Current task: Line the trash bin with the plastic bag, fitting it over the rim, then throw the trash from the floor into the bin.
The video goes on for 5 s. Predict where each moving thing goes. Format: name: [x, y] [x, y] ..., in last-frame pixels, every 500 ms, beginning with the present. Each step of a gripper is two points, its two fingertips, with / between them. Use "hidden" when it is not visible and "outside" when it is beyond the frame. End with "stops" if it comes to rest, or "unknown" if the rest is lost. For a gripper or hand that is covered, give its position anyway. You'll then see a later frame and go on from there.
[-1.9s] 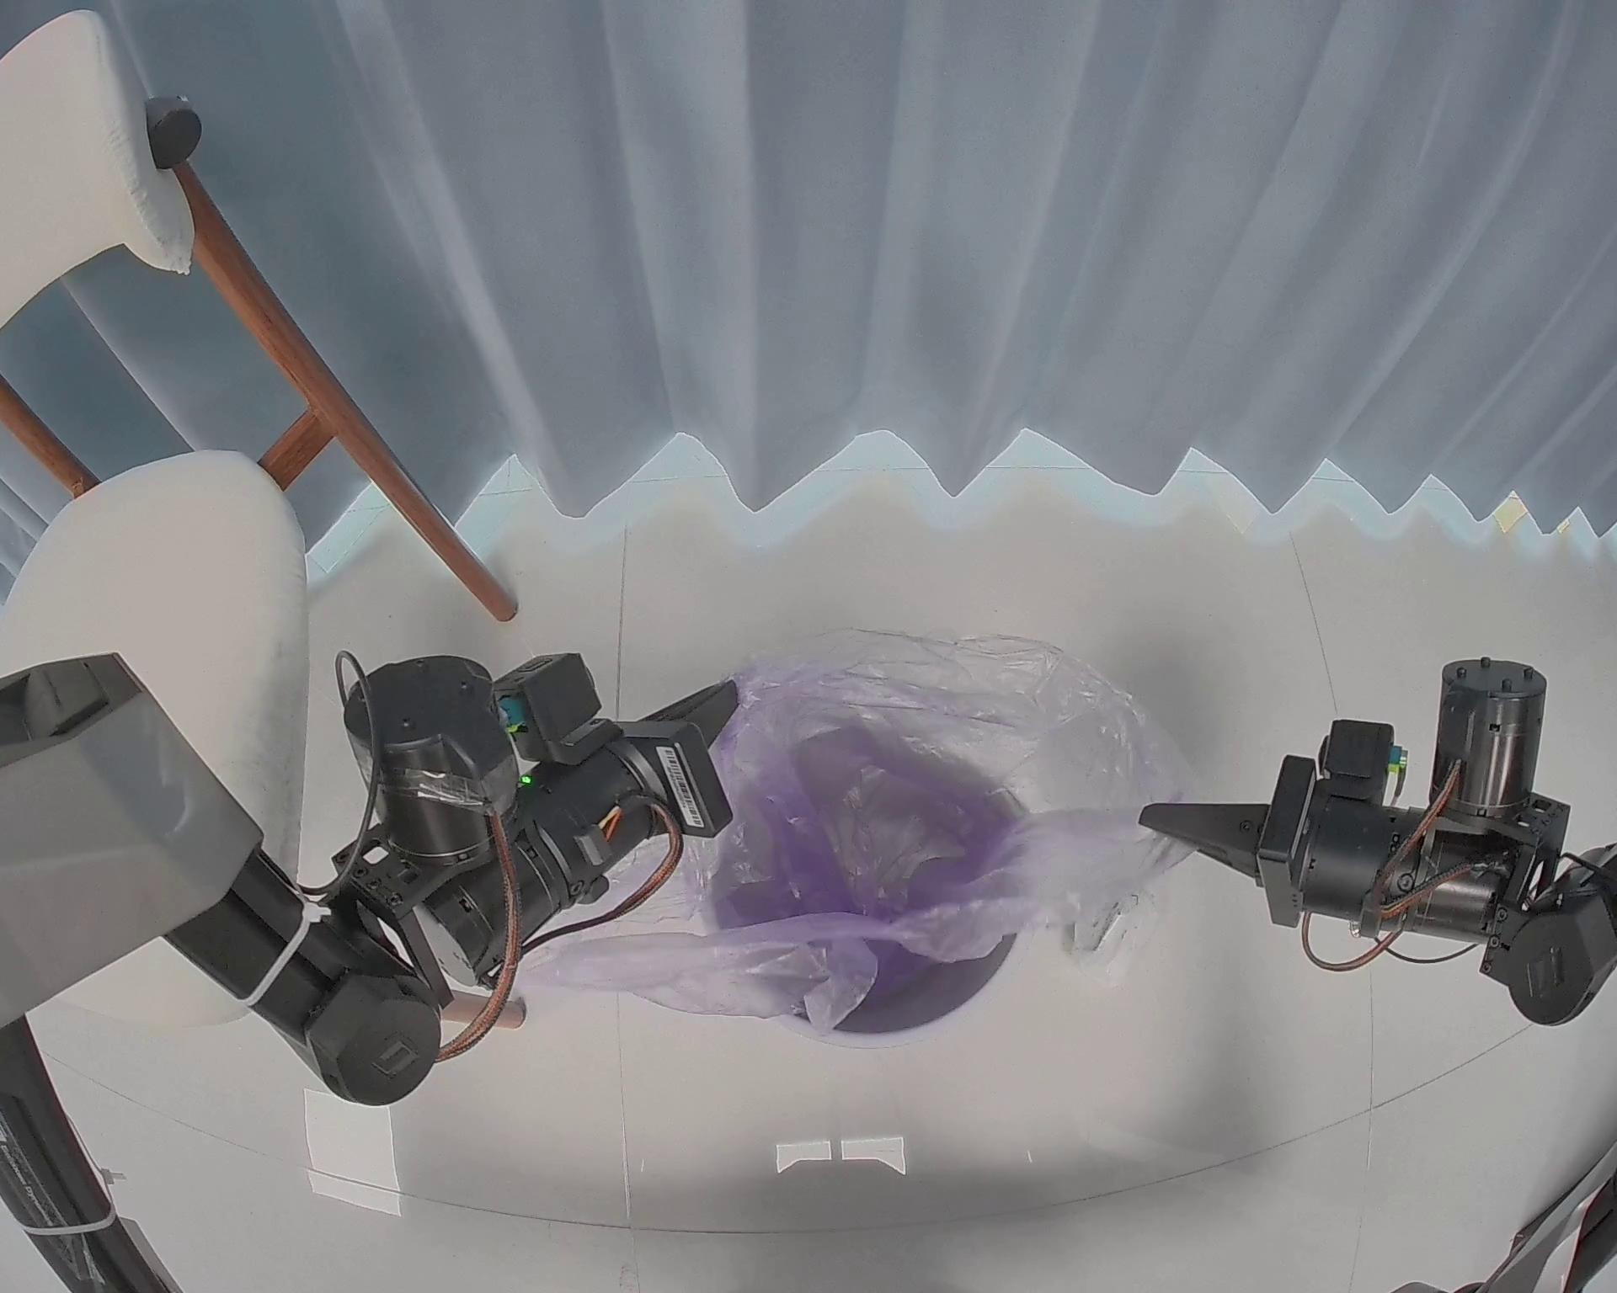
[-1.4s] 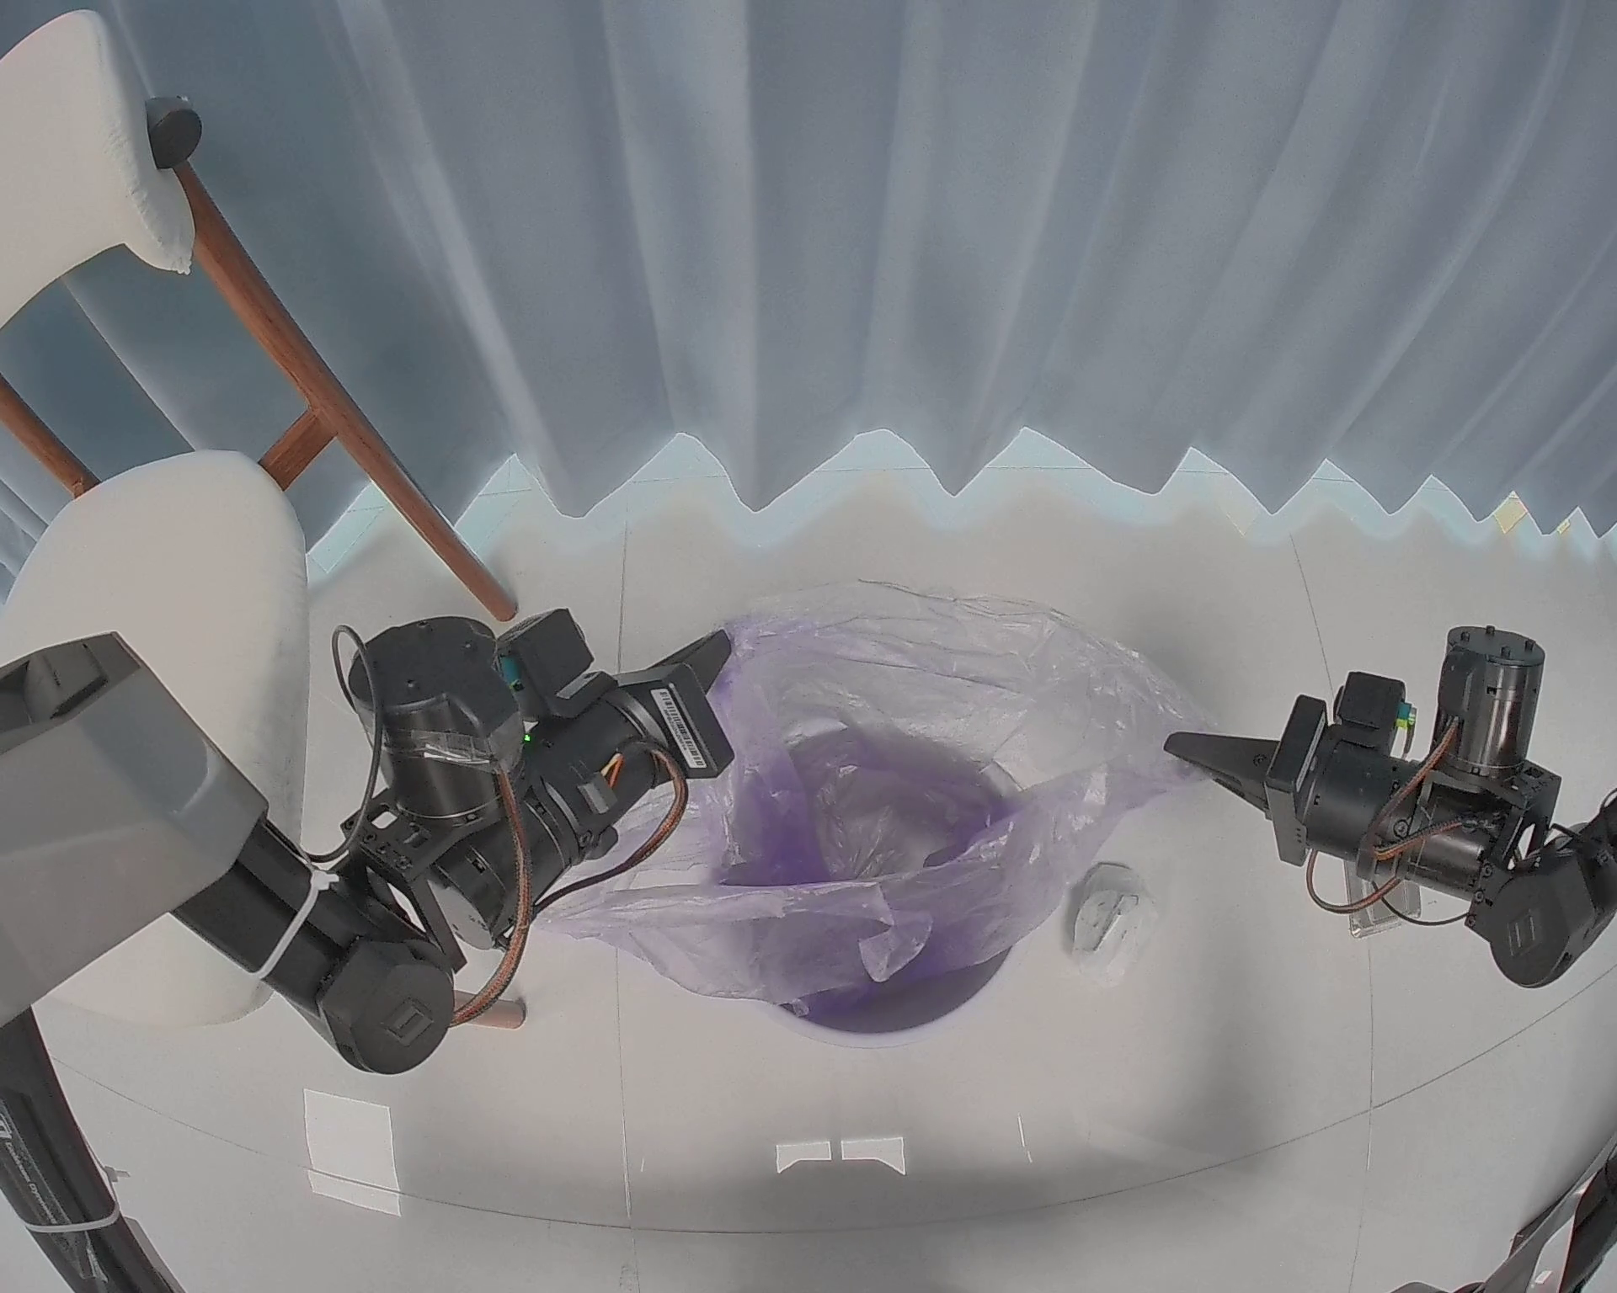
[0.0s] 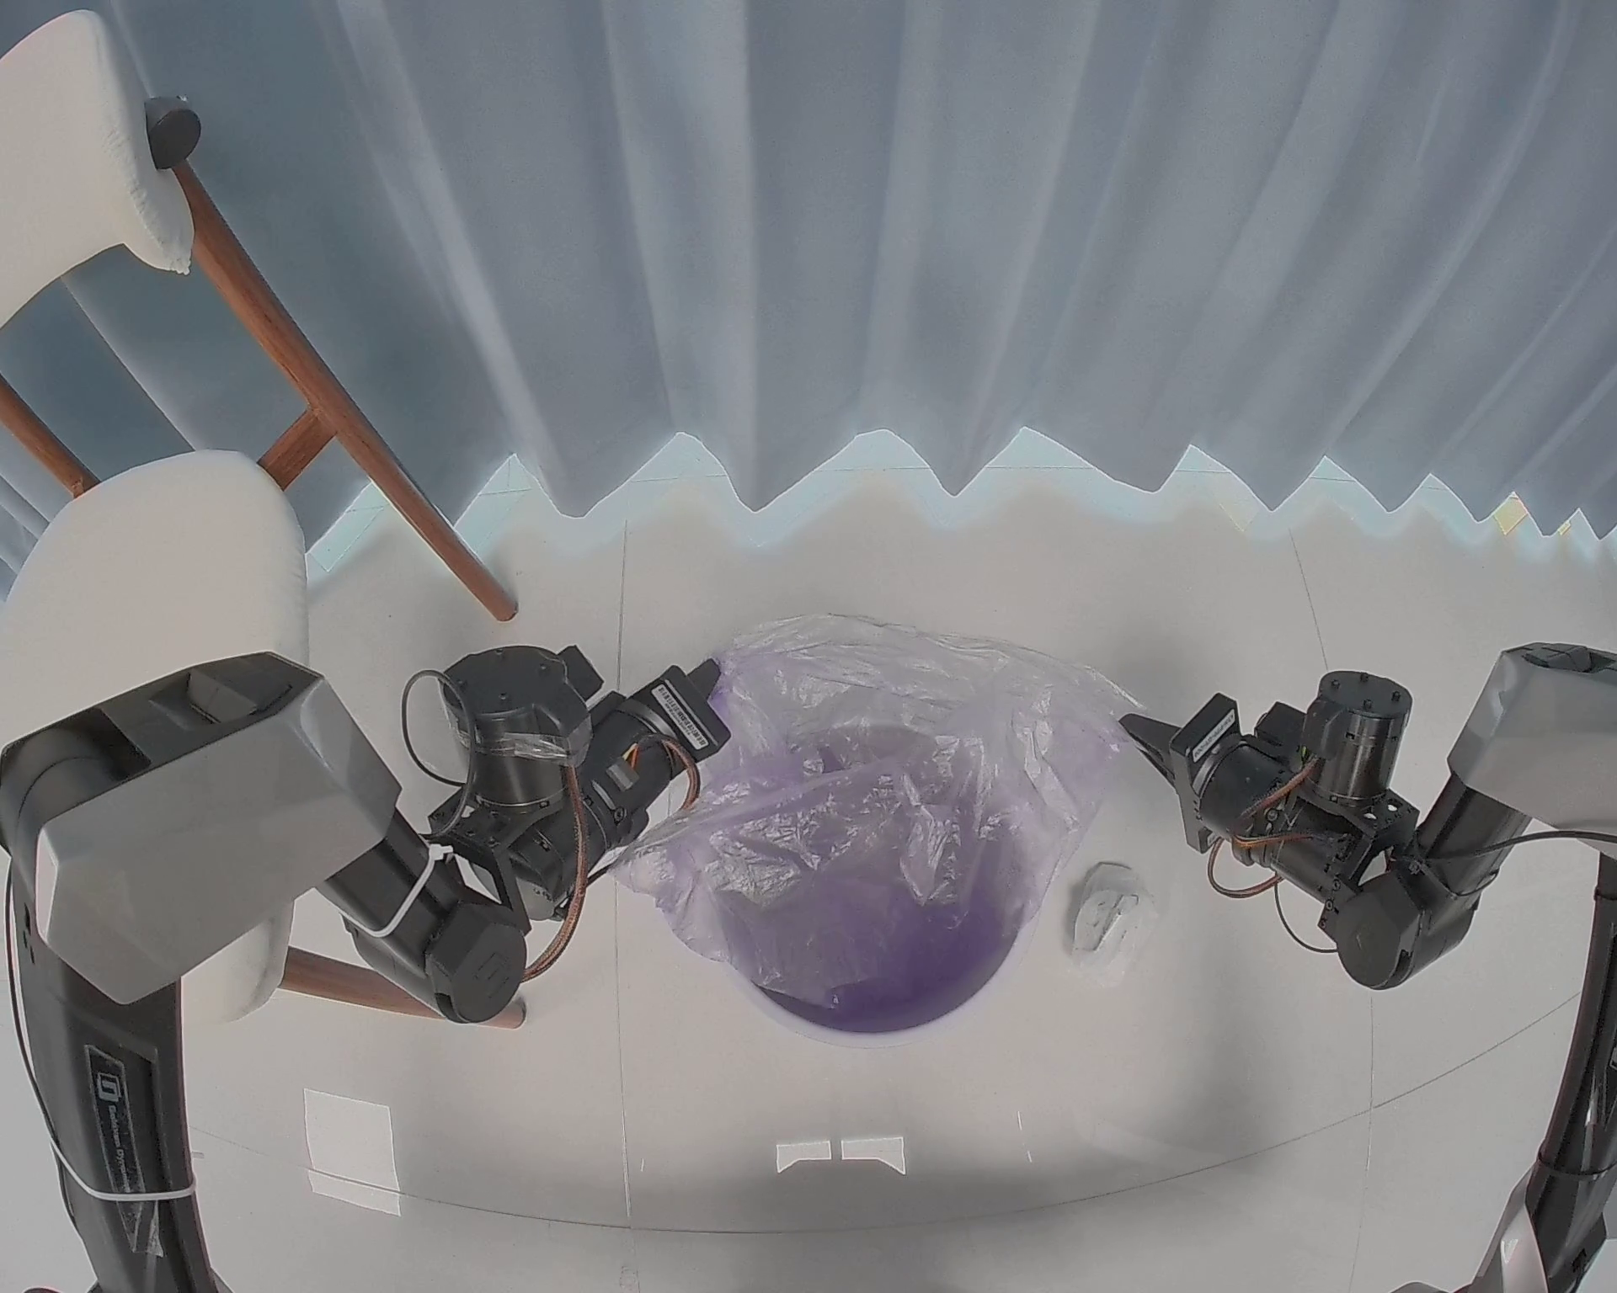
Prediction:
translucent purple plastic bag: [874, 811] [874, 826] [874, 843] [871, 845] [865, 851] [860, 863] [863, 868] [860, 869] [873, 857] [863, 882] [846, 917]
robot's left gripper: [708, 670]/[713, 667] [697, 692]/[701, 689] [682, 719]/[686, 715] [675, 738]/[679, 735] [669, 741]/[673, 738] [708, 823]/[712, 821] [721, 841]/[727, 839] [723, 863]/[729, 862] [707, 855]/[712, 854] [687, 900]/[692, 900] [657, 925]/[662, 925]
robot's right gripper: [1126, 729]/[1128, 734] [1114, 745]/[1116, 751] [1108, 773]/[1110, 777] [1116, 726]/[1138, 801] [1094, 753]/[1139, 870] [878, 802]/[967, 919] [821, 811]/[926, 921] [842, 848]/[910, 907] [947, 934]/[954, 939] [997, 1056]/[1004, 1060] [1015, 1119]/[1022, 1121]

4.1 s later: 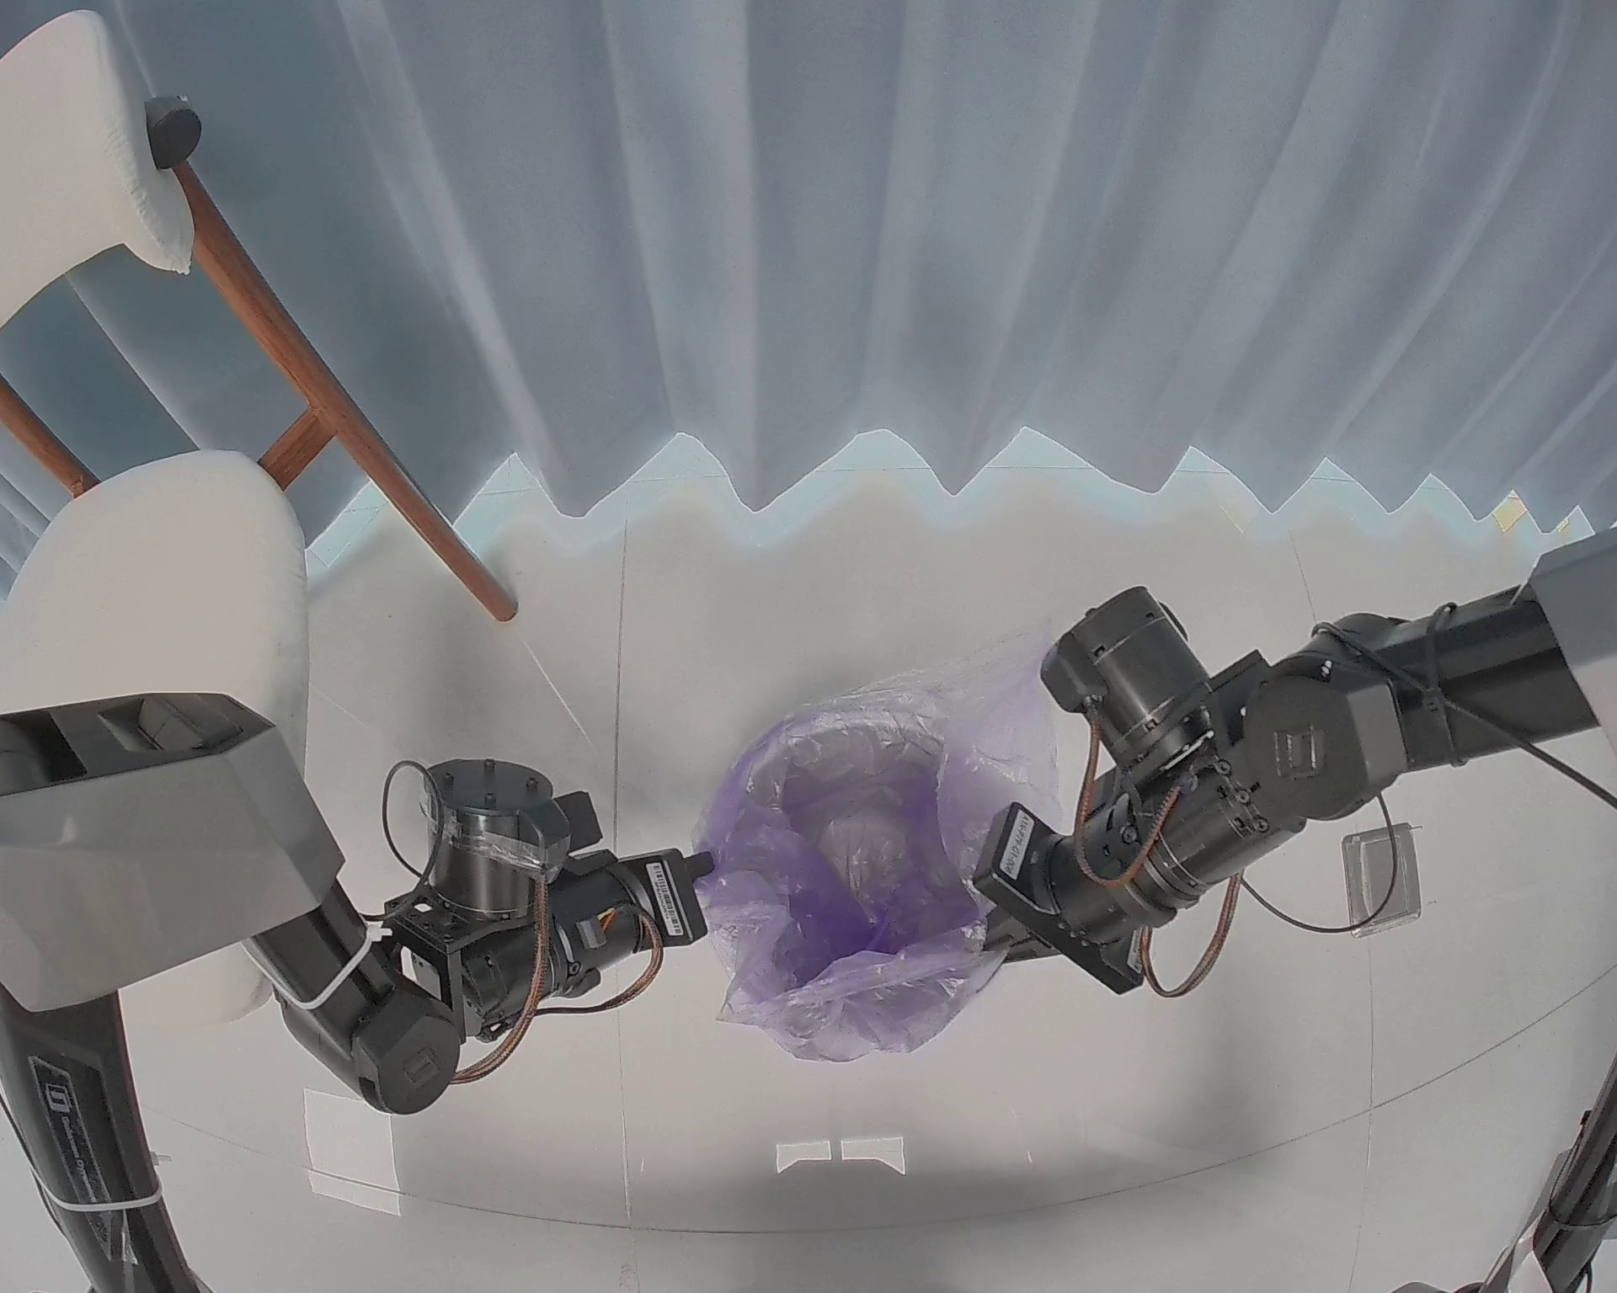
translucent purple plastic bag: [877, 854] [860, 889] [847, 917] [851, 917] [856, 919] [861, 911] stops
robot's left gripper: [704, 861]/[709, 860] [681, 908]/[687, 907] [655, 929]/[660, 929] [635, 912]/[640, 912] [637, 896]/[642, 896] [655, 881]/[660, 882] [668, 859]/[674, 859] [676, 849]/[682, 850] stops
robot's right gripper: [967, 958]/[974, 963] [995, 1060]/[1002, 1063] [1022, 1124]/[1028, 1126] [1045, 1103]/[1051, 1105] [1066, 1113]/[1072, 1115] [1010, 1104]/[1121, 1124] [1027, 1119]/[1147, 1071] [988, 1040]/[1110, 972] [963, 1017]/[1085, 959] [918, 956]/[1043, 907] [930, 906]/[1007, 879]

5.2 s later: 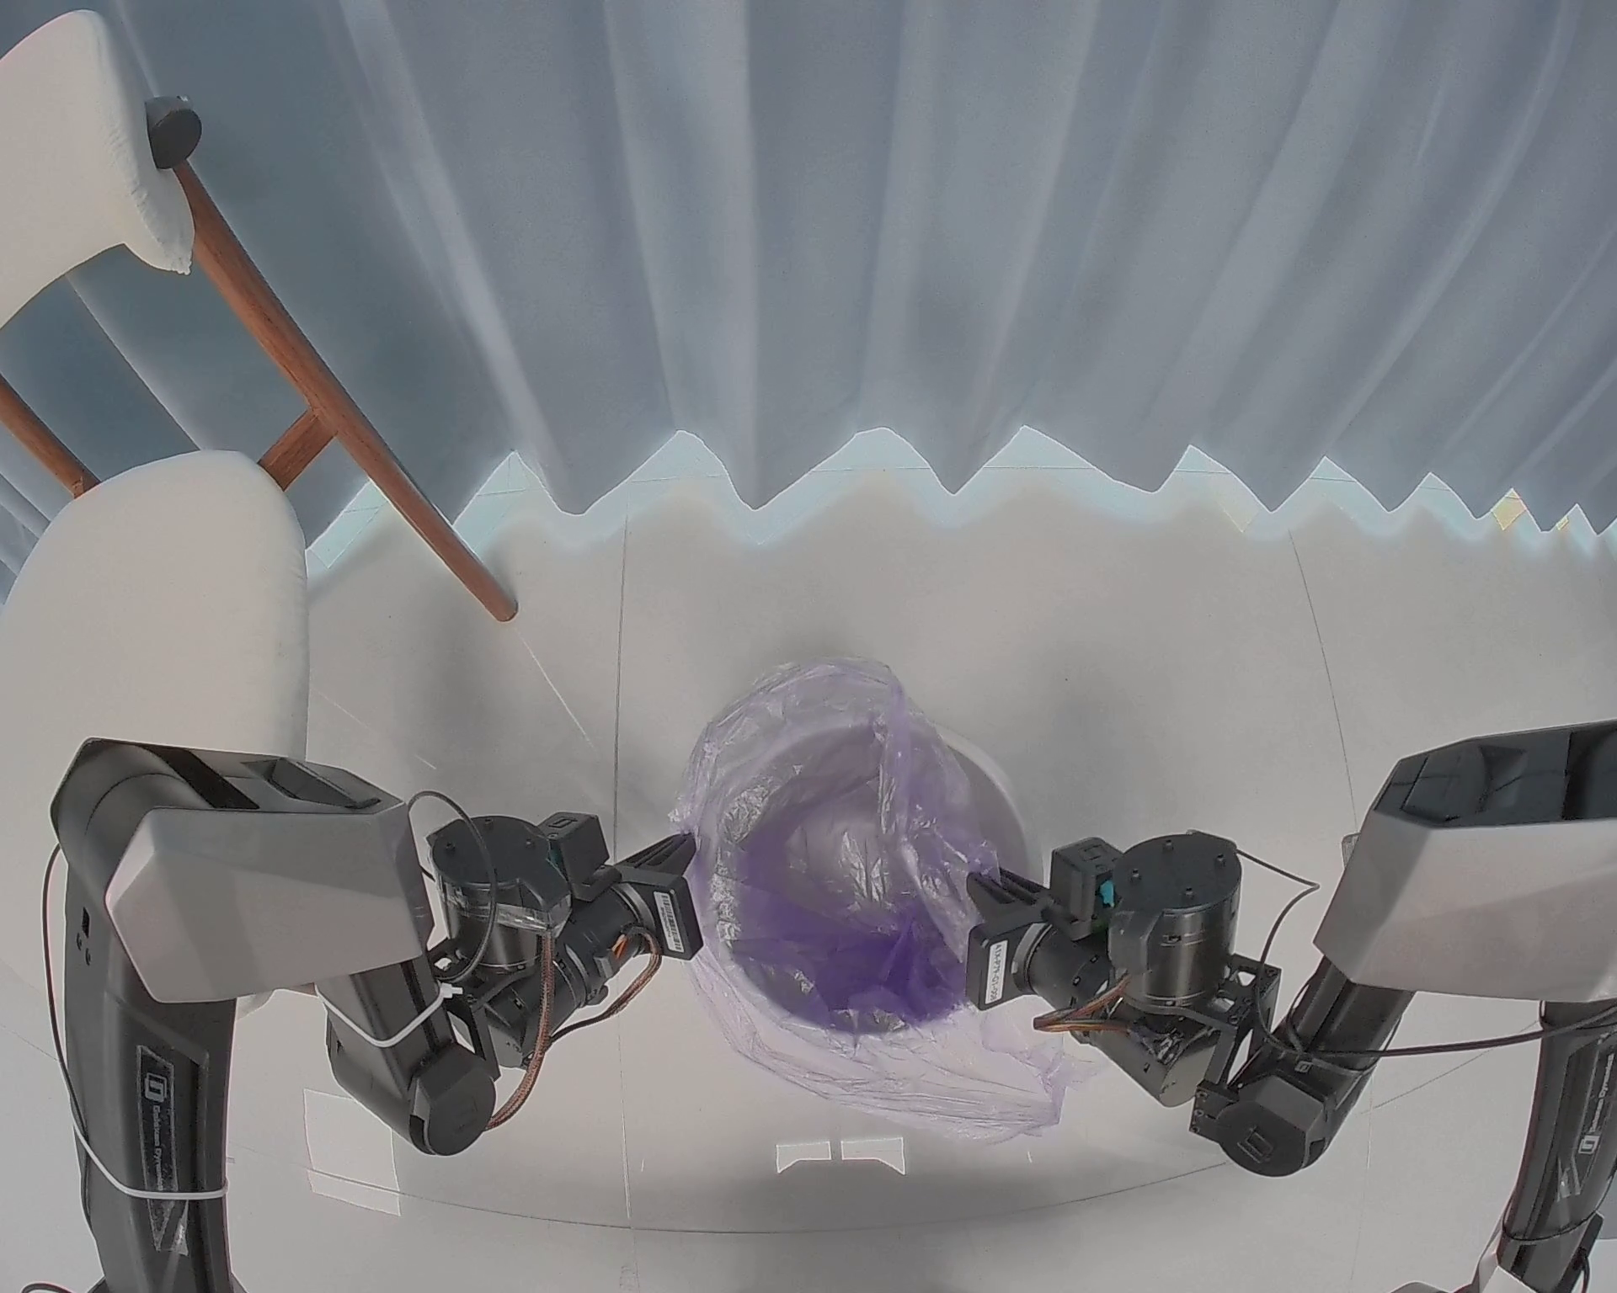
translucent purple plastic bag: [854, 902] [894, 864] [905, 856] [906, 860] [901, 860] [889, 858] [877, 856] stops
robot's left gripper: [683, 841]/[689, 841] [688, 836]/[694, 837] [695, 822]/[700, 822] [699, 821]/[705, 822] [691, 807]/[697, 807] [641, 762]/[647, 761] [629, 750]/[634, 750] [634, 772]/[640, 771] [624, 766]/[658, 763] [552, 739]/[669, 726] [540, 640]/[672, 612]
robot's right gripper: [979, 880]/[989, 877] [1102, 738]/[1107, 739] [1131, 759]/[1134, 762] [1085, 776]/[1098, 796] [1128, 777]/[1166, 845] [1104, 837]/[1170, 891] [1020, 867]/[1110, 906] [1113, 908]/[1118, 911] [1139, 894]/[1143, 897] [1149, 852]/[1152, 856] [1169, 856]/[1172, 860]

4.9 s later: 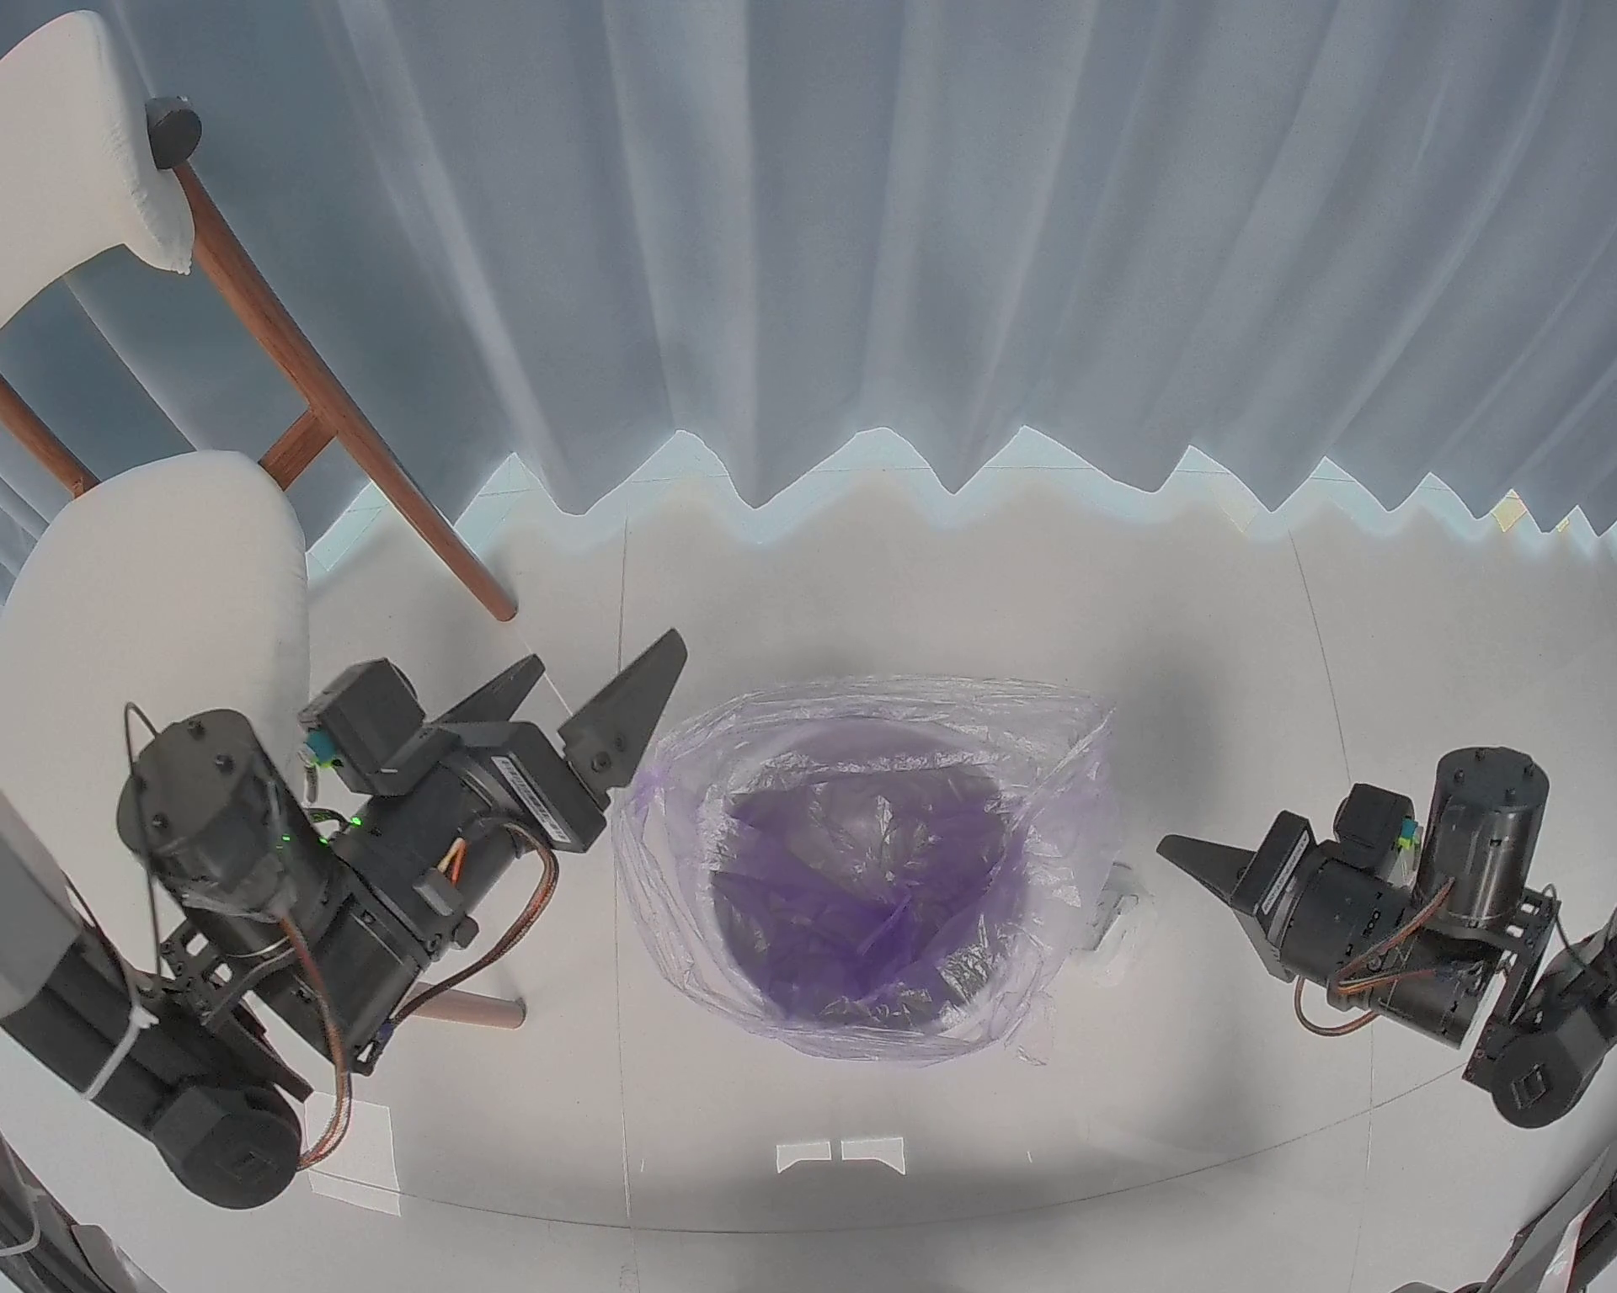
robot's left gripper: [537, 662]/[670, 642] [684, 646]/[788, 609] [850, 928]/[962, 894] [750, 1078]/[850, 1034] [707, 1106]/[798, 1052] [733, 1043]/[806, 988] [740, 1083]/[745, 1081] [720, 1074]/[725, 1073] [684, 1065]/[760, 1049] [673, 946]/[793, 926] [694, 593]/[852, 557]
robot's right gripper: [1168, 853]/[1172, 857] [1208, 790]/[1212, 796] [1301, 676]/[1303, 682] [1311, 668]/[1313, 675] [1311, 669]/[1312, 676] [1316, 664]/[1317, 670] [1315, 667]/[1317, 673] [1327, 657]/[1329, 663] [1334, 651]/[1336, 657] [1321, 719]/[1324, 724] [1135, 881]/[1141, 883]

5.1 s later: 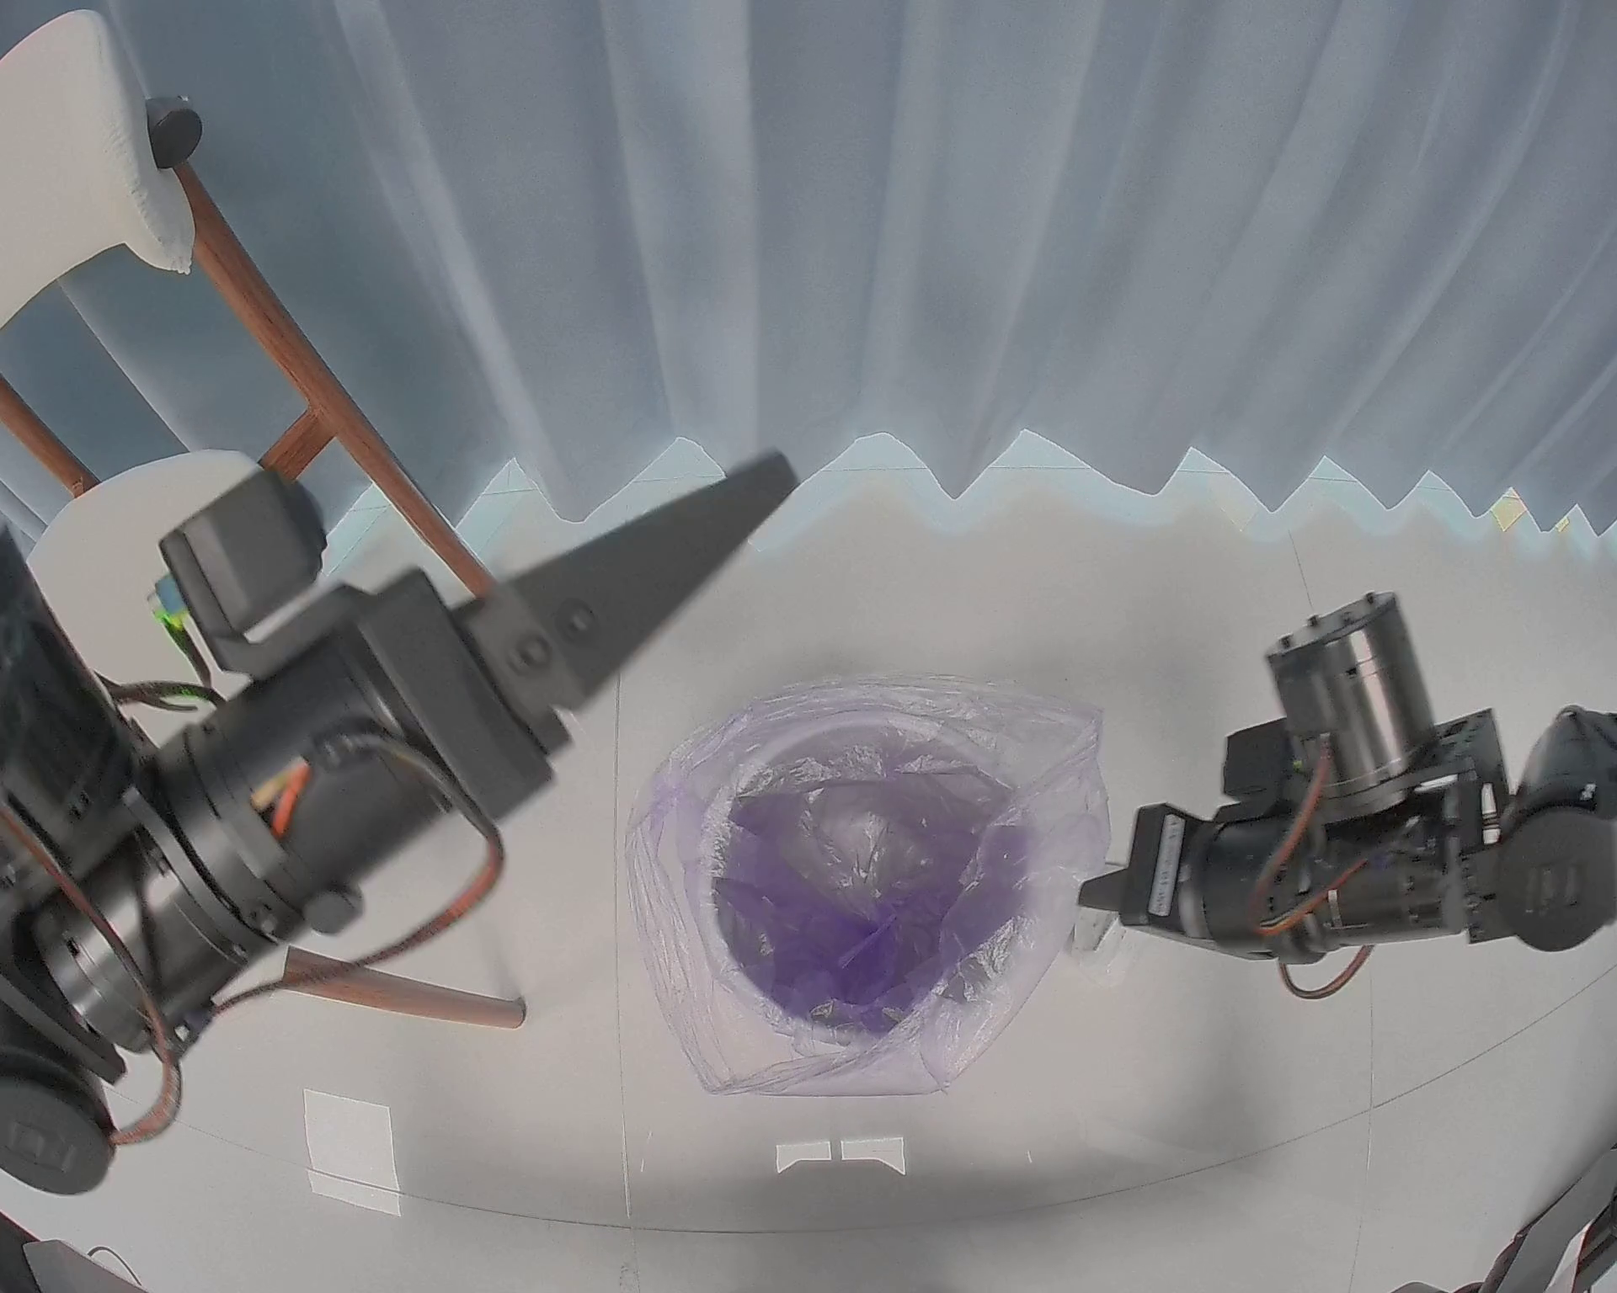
robot's left gripper: [626, 525]/[765, 462] [416, 320]/[471, 181] [423, 357]/[481, 229] [430, 370]/[490, 247] [430, 369]/[489, 246] [434, 369]/[492, 245] [435, 372]/[494, 249] [440, 397]/[515, 303] [425, 369]/[499, 267] [425, 373]/[500, 274] [429, 382]/[506, 286]
robot's right gripper: [1091, 899]/[1098, 902] [996, 900]/[1043, 908] [932, 912]/[1073, 932] [990, 930]/[1001, 932] [1040, 950]/[1087, 955] [1000, 915]/[1135, 938] [1013, 929]/[1035, 932] [1102, 968]/[1109, 969] [1094, 985]/[1101, 986] [1055, 1016]/[1062, 1017] [1014, 1015]/[1102, 1034]

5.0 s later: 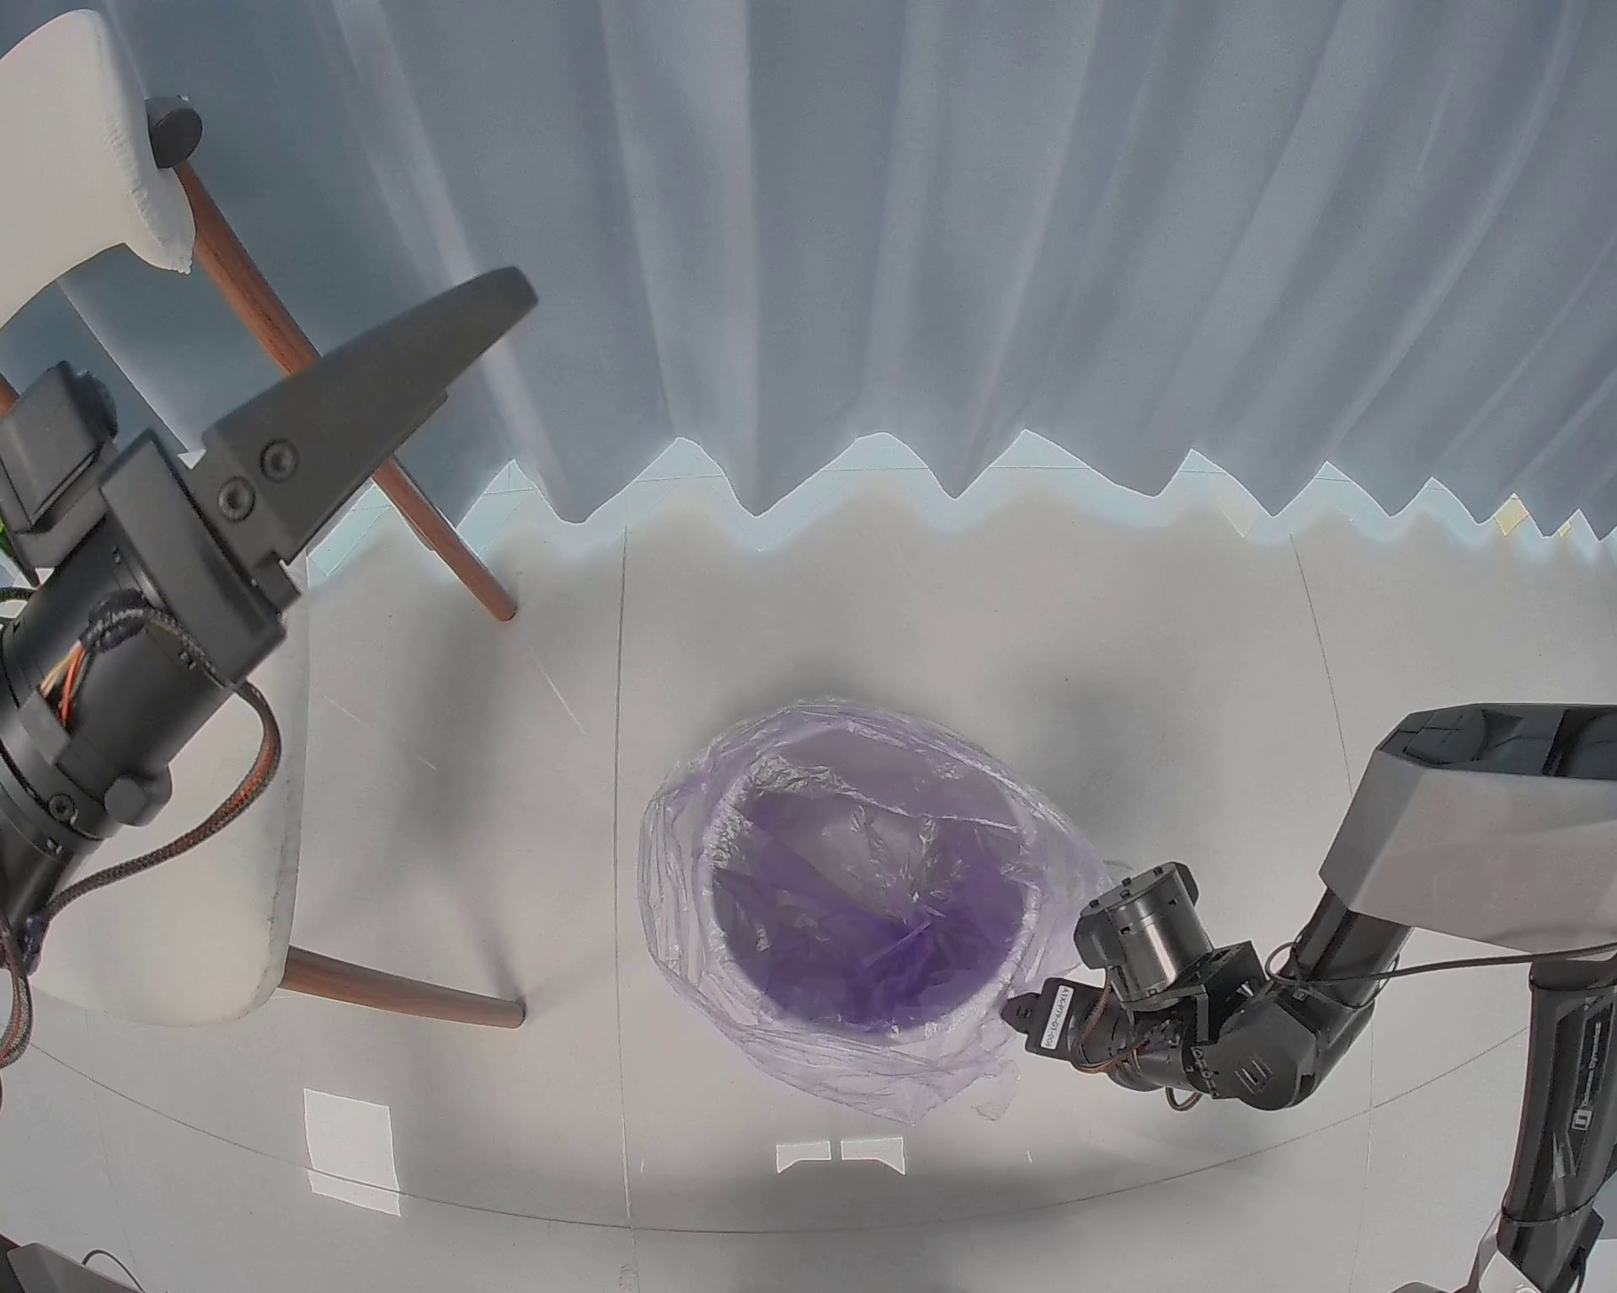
translucent purple plastic bag: [867, 902] [872, 902] [872, 902] [872, 902] [873, 893] [876, 881] [883, 873] [884, 892] stops
robot's left gripper: [429, 382]/[506, 286] [434, 388]/[512, 296] [448, 390]/[526, 298] [470, 410]/[554, 327] [476, 418]/[562, 339] [482, 428]/[570, 353] [501, 449]/[597, 386] [517, 465]/[621, 410] [524, 477]/[633, 426] [547, 503]/[629, 412] [605, 713]/[692, 660]
robot's right gripper: [1014, 1015]/[1102, 1034] [1034, 964]/[1152, 973] [1040, 828]/[1150, 797] [1001, 804]/[1098, 772] [1025, 782]/[1044, 778] [1062, 697]/[1066, 699] [1049, 690]/[1052, 693] [1024, 764]/[1027, 767] [1021, 749]/[1025, 757] [1106, 657]/[1114, 752] [1311, 506]/[1299, 629]

